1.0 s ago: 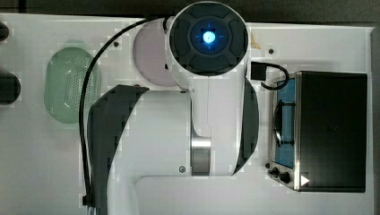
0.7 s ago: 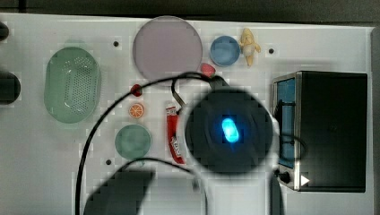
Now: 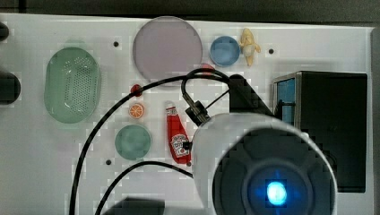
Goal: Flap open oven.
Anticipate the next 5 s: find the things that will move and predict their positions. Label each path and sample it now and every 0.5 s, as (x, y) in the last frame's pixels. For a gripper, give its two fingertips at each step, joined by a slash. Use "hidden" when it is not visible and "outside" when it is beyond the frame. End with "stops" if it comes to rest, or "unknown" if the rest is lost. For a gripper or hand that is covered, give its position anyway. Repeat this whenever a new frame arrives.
blue oven door with black handle: (284, 122) (284, 122) (284, 122) (284, 122) (284, 122) (284, 122) (284, 122) (283, 122) (274, 122) (261, 121) (253, 121)
gripper: (222, 146)/(206, 125) (223, 149)/(215, 138) (247, 135)/(237, 127) (282, 135)/(272, 131) (303, 132)/(292, 130) (300, 134)/(290, 133) (295, 130)/(285, 129) (293, 129)/(283, 129) (274, 123)/(265, 123) (248, 121)/(240, 122) (236, 124)/(229, 125)

